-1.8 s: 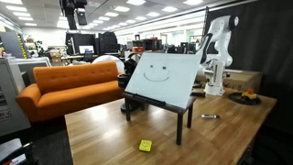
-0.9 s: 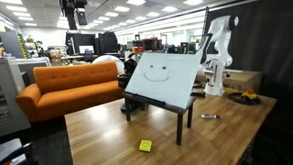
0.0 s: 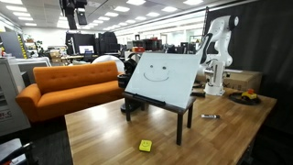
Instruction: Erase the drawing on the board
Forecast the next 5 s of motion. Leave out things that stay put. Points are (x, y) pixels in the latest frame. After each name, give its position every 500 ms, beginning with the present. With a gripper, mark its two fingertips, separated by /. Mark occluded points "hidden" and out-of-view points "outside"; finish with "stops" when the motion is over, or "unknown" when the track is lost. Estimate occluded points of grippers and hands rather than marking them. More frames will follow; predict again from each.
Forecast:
gripper: (85, 24)/(75, 29) (85, 24)/(75, 29) (85, 24)/(75, 29) (85, 24)/(75, 29) (85, 24)/(75, 29) (93, 42)/(82, 44) (113, 63)/(97, 62) (132, 85)/(112, 82) (142, 94)/(121, 92) stops

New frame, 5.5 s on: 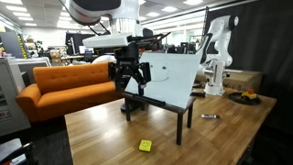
gripper: (142, 95)/(120, 92) (142, 95)/(120, 92) (144, 102)/(123, 98) (153, 117)/(130, 114) (159, 126)/(138, 123) (157, 134)/(137, 132) (154, 142)/(135, 141) (154, 144)/(135, 143) stops

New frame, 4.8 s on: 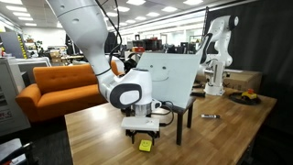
yellow smiley eraser: (146, 146) (146, 146) (146, 146) (146, 146) (145, 145) (145, 142) (144, 138) (135, 133) (133, 128) (133, 121) (132, 115)
gripper: (153, 143)/(134, 142) (152, 146)/(134, 145) (154, 143)/(137, 143) (153, 144)/(137, 142) (151, 143)/(141, 142) (151, 143)/(142, 141) (149, 137)/(140, 136) (140, 132)/(131, 130) (140, 126)/(131, 123) (140, 121)/(132, 117) (138, 116)/(132, 111)

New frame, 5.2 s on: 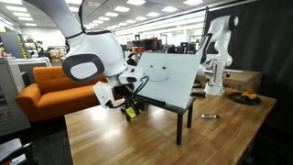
yellow smiley eraser: (132, 112) (138, 103) (146, 95) (152, 87) (155, 81) stops
gripper: (138, 112)/(133, 107) (143, 104)/(139, 97) (150, 96)/(146, 89) (156, 86)/(152, 79) (158, 82)/(154, 75) (158, 80)/(155, 72) (162, 79)/(159, 71) (162, 80)/(158, 73) (159, 82)/(155, 74) stops

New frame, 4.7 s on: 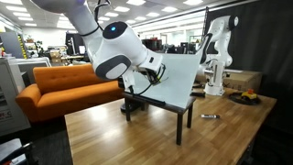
yellow smiley eraser: (155, 79) (155, 79) (155, 79) (155, 79) (155, 79) (157, 78) (159, 76) (162, 75) (168, 73) (167, 74) (165, 76)
gripper: (159, 82)/(155, 74) (159, 82)/(155, 74) (159, 82)/(155, 74) (159, 82)/(155, 74) (159, 82)/(155, 74) (159, 82)/(155, 74) (159, 81)/(155, 74) (166, 76)/(162, 69) (171, 74)/(167, 67) (171, 76)/(167, 70) (170, 77)/(166, 71)

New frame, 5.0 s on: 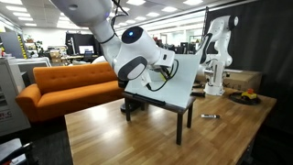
yellow smiley eraser: (165, 76) (161, 79) (157, 81) (154, 82) (150, 82) (145, 82) (143, 80) (141, 79) (145, 79) (150, 79) (153, 79)
gripper: (170, 77)/(166, 71) (165, 80)/(161, 74) (162, 82)/(157, 76) (160, 82)/(155, 76) (154, 82)/(149, 77) (150, 83)/(145, 77) (147, 80)/(142, 75) (145, 79)/(140, 74) (150, 77)/(144, 72) (155, 76)/(149, 72) (159, 78)/(153, 73)

